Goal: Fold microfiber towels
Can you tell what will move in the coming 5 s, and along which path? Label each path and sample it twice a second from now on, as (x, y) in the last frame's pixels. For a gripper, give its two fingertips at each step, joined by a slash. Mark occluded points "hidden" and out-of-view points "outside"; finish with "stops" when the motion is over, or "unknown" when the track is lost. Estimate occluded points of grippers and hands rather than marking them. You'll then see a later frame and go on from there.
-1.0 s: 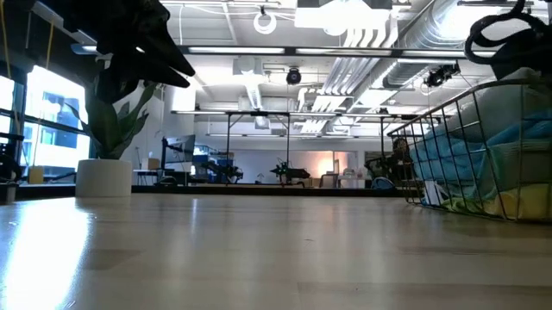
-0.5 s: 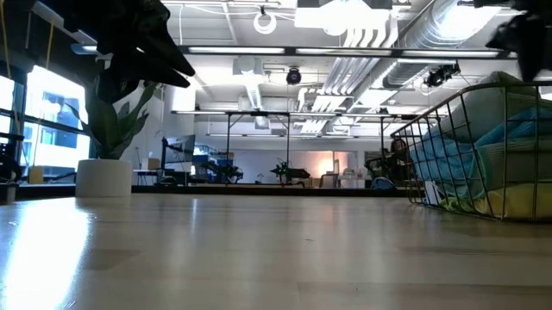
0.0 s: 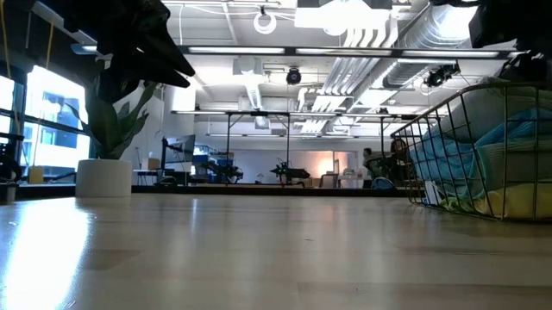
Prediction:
robot's left gripper: (192, 85)/(196, 77) (192, 85)/(196, 77) (197, 18)/(198, 7) outside outside outside (140, 15)/(142, 9) (144, 16)/(145, 9) (146, 18)/(147, 11) (151, 38)/(153, 32) (158, 67)/(159, 60)
robot's right gripper: (548, 114)/(530, 123) (528, 116)/(512, 122) (441, 25)/(433, 32) (423, 13)/(420, 24) (411, 51)/(411, 61) (413, 70)/(417, 81) (416, 65)/(419, 75) (411, 51)/(413, 63) (407, 64)/(409, 77) (408, 79)/(410, 92) (408, 92)/(411, 105)

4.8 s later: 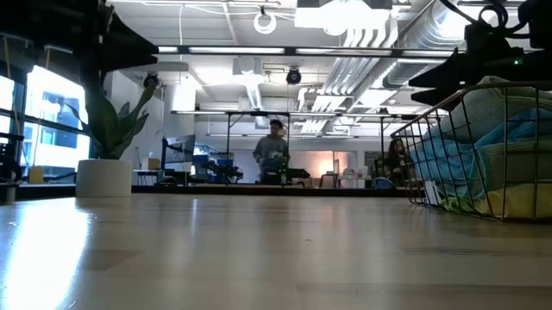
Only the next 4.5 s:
robot's left gripper: (158, 57)/(160, 50) (153, 89)/(155, 82) (147, 116)/(149, 110) (144, 125)/(146, 119) stops
robot's right gripper: (408, 83)/(410, 95) (409, 102)/(412, 114) stops

